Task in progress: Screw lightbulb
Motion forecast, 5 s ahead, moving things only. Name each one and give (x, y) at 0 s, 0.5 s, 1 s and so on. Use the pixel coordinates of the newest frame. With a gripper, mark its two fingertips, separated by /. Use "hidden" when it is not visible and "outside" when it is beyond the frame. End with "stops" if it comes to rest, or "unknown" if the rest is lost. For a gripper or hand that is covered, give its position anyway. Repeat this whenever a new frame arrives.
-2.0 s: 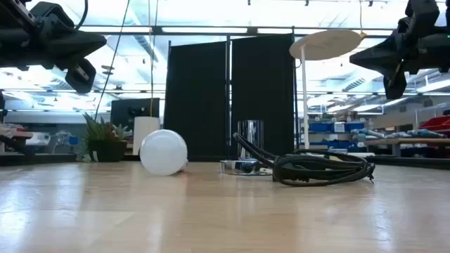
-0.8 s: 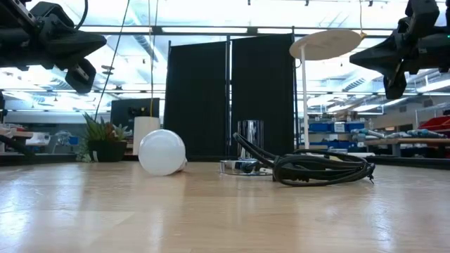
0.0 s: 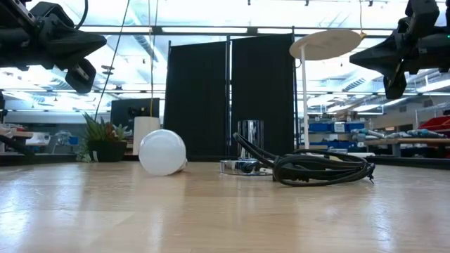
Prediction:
robot's left gripper: (104, 44)/(104, 44) (103, 44)/(103, 44) (103, 44)/(103, 44) (103, 44)/(103, 44) (105, 35)/(105, 35) (104, 25)/(104, 25) (106, 35)/(106, 35) (114, 47)/(114, 47) (141, 55)/(139, 53) (179, 81)/(177, 77) (173, 93)/(181, 81)
robot's right gripper: (349, 58)/(349, 60) (349, 58)/(349, 60) (349, 58)/(349, 60) (349, 58)/(349, 60) (349, 58)/(349, 60) (349, 58)/(349, 60) (349, 58)/(349, 60) (349, 54)/(349, 56) (341, 38)/(340, 40) (323, 47)/(318, 56) (308, 57)/(309, 66)

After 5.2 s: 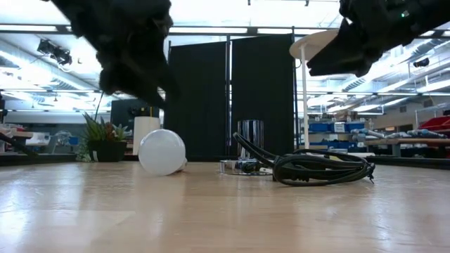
white light bulb: (162, 153) (183, 153) (193, 153) (198, 153) (199, 153) (199, 153) (191, 153) (183, 153) (192, 134) (209, 102) (226, 70)
robot's left gripper: (167, 112)/(179, 100) (145, 145)/(158, 141) (171, 102)/(164, 108) (197, 120)/(176, 136) (210, 132)/(186, 150) (212, 147)/(183, 160) (213, 151)/(174, 167) (199, 161)/(163, 176) (196, 164)/(176, 173) (199, 148)/(186, 156) (213, 97)/(205, 101)
robot's right gripper: (307, 67)/(309, 74) (298, 82)/(301, 87) (298, 85)/(301, 89) (305, 95)/(309, 102) (305, 95)/(309, 103) (303, 91)/(307, 99) (303, 90)/(306, 99) (302, 89)/(305, 98) (301, 87)/(305, 96) (298, 78)/(301, 87) (302, 60)/(303, 69)

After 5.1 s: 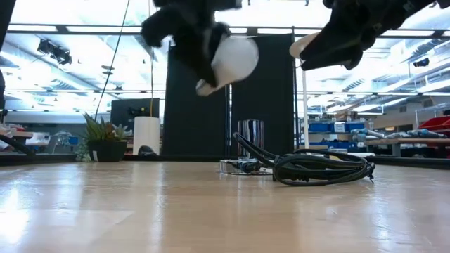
white light bulb: (230, 64) (251, 66) (265, 69) (252, 77) (249, 78) (247, 84) (246, 92) (247, 98) stops
robot's left gripper: (226, 83)/(220, 86) (269, 70)/(269, 67) (267, 89)/(270, 85) (256, 97)/(259, 92) (258, 90)/(262, 85) (251, 110)/(255, 105) (252, 111)/(256, 107) (254, 118)/(258, 115) (256, 120)/(259, 116) (251, 114)/(254, 111) (230, 114)/(230, 112)
robot's right gripper: (300, 57)/(301, 67) (299, 43)/(299, 59) (284, 68)/(287, 82) (267, 67)/(272, 81) (262, 63)/(266, 77) (261, 63)/(265, 77) (261, 65)/(266, 78) (278, 98)/(281, 109) (263, 105)/(268, 115) (269, 105)/(273, 115) (279, 117)/(283, 125)

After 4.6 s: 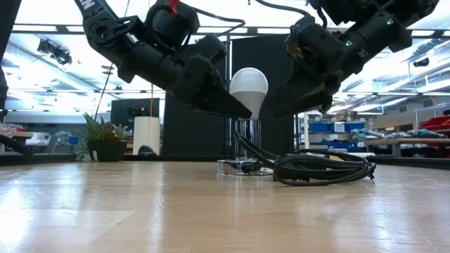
robot's left gripper: (249, 117)/(251, 115) (224, 108)/(223, 105) (219, 68)/(220, 66) (215, 50)/(213, 43) (199, 99)/(203, 94) (199, 117)/(205, 114) (215, 129)/(223, 129) (237, 128)/(246, 126) (242, 129)/(249, 127) (258, 146)/(268, 147) (257, 146)/(265, 148)
robot's right gripper: (270, 107)/(274, 116) (284, 122)/(287, 130) (298, 114)/(298, 118) (315, 102)/(314, 106) (299, 53)/(295, 62) (279, 42)/(271, 50) (255, 45)/(242, 53) (248, 49)/(237, 60) (243, 59)/(233, 70) (252, 66)/(240, 77) (253, 67)/(242, 77)

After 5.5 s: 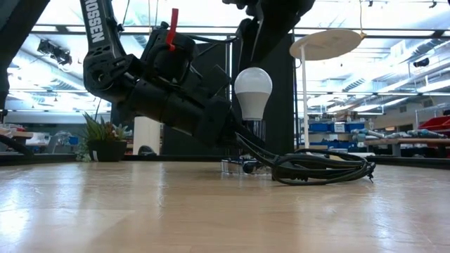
white light bulb: (253, 98) (253, 98) (252, 97) (252, 87) (252, 85) (250, 85) (252, 83) (256, 80) (259, 77) (265, 87) (268, 92)
chrome lamp base: (252, 150) (252, 150) (252, 148) (257, 138) (257, 136) (250, 135) (252, 133) (257, 131) (262, 129) (261, 139) (261, 145)
coiled black power cord: (318, 167) (319, 167) (321, 167) (325, 166) (326, 166) (323, 165) (327, 165) (334, 165) (341, 165) (344, 166) (345, 167)
robot's left gripper: (259, 144)/(265, 145) (259, 142)/(266, 143) (259, 142)/(266, 142) (262, 130)/(270, 127) (263, 130)/(270, 127) (254, 128)/(264, 127) (257, 120)/(270, 119) (259, 119)/(272, 116) (262, 122)/(275, 120) (266, 137)/(277, 137) (266, 138)/(277, 138)
robot's right gripper: (254, 63)/(240, 72) (258, 86)/(243, 92) (251, 88)/(237, 94) (252, 89)/(240, 94) (249, 90)/(240, 94) (244, 91)/(247, 97) (235, 85)/(244, 92) (239, 85)/(244, 92) (253, 87)/(240, 91) (267, 92)/(244, 92) (279, 100)/(248, 100)

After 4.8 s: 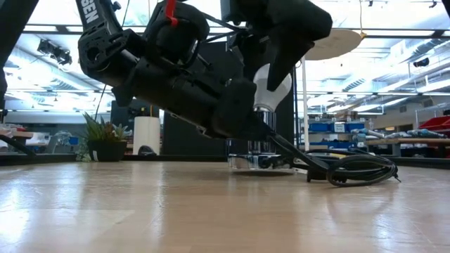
white light bulb: (268, 93) (268, 91) (264, 94) (265, 94) (266, 80) (265, 75) (266, 76) (267, 80) (265, 82) stops
chrome lamp base: (261, 145) (260, 146) (259, 149) (259, 149) (259, 148) (263, 144) (267, 139) (266, 137) (262, 136) (262, 135) (262, 132)
robot's left gripper: (266, 137)/(277, 136) (266, 138)/(277, 138) (265, 141)/(275, 142) (265, 141)/(275, 142) (265, 140)/(275, 140) (269, 132)/(280, 133) (274, 127)/(284, 127) (270, 128)/(281, 127) (266, 127)/(278, 125) stops
robot's right gripper: (271, 90)/(244, 91) (283, 111)/(250, 109) (273, 116)/(248, 112) (272, 114)/(253, 113) (257, 91)/(245, 98) (254, 87)/(244, 93) (271, 88)/(247, 94) (260, 96)/(248, 101) (246, 97)/(254, 104) (249, 93)/(250, 104) (257, 85)/(247, 95)

